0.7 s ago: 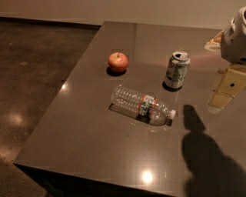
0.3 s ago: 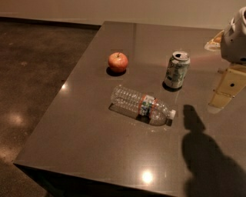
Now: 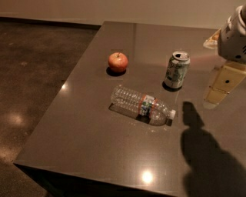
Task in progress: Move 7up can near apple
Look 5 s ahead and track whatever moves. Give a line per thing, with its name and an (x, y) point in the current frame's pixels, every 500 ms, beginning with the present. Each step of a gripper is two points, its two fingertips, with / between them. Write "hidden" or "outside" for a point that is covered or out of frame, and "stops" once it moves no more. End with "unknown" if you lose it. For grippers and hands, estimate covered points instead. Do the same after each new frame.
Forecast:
green and silver 7up can: (177, 70) (177, 70) (177, 70) (177, 70) (177, 70) (176, 70) (170, 70) (159, 68) (148, 66) (139, 64) (139, 63)
robot gripper: (208, 107)/(204, 45) (196, 103)/(197, 49) (187, 95)/(191, 48) (178, 86)/(185, 45) (173, 80)/(179, 49) (171, 76)/(175, 57) (165, 73)/(168, 59) (155, 71)/(158, 57) (143, 70)/(147, 56) (135, 68)/(139, 54) (134, 67)/(138, 53)

